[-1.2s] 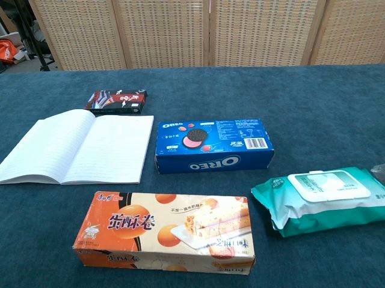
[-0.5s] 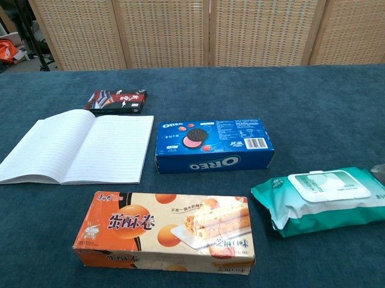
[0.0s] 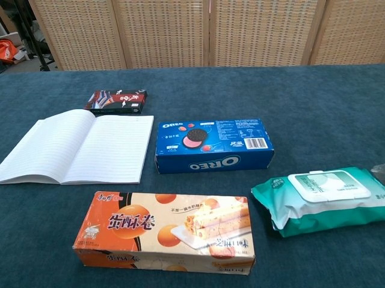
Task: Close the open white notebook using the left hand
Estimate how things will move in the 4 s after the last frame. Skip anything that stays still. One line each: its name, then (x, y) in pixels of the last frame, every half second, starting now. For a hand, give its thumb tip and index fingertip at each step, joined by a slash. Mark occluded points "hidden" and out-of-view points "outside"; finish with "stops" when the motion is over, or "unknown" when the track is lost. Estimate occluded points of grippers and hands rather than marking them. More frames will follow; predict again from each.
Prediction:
white lined notebook: (78, 148) (78, 148) (78, 148) (78, 148) (78, 148) (79, 147) (82, 144) (88, 133) (91, 125)
left robot hand: outside (0, 171)/(5, 110) (0, 180)/(19, 118) (3, 185)/(32, 122) (9, 184)/(39, 122) (14, 183)/(44, 121) (20, 173)/(49, 116) (32, 148)/(58, 94) (42, 129)/(66, 71)

